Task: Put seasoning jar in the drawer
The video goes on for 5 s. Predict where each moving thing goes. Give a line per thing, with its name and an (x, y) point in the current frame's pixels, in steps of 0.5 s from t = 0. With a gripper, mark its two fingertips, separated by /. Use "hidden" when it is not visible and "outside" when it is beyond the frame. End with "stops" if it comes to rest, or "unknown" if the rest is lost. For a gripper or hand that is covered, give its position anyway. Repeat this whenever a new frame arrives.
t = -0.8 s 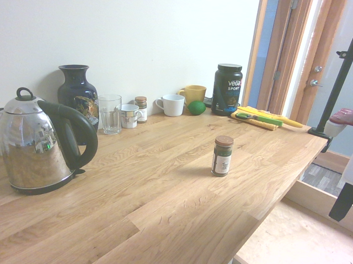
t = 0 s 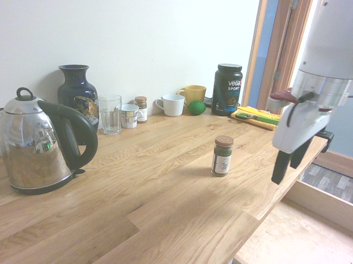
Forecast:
seasoning jar with copper lid: (222, 156) (222, 156) (222, 156) (222, 156) (223, 157) (226, 155) (228, 153) (231, 148) (268, 149) (332, 182) (348, 214)
robot gripper: (275, 183)/(293, 168) (242, 172)/(263, 159) (229, 171)/(251, 159) (219, 171)/(240, 160) (213, 172)/(233, 161) (216, 170)/(232, 161) (218, 168)/(232, 161) (220, 162)/(234, 155) (256, 165)/(269, 158) (319, 198)/(330, 189) (342, 230)/(349, 220)

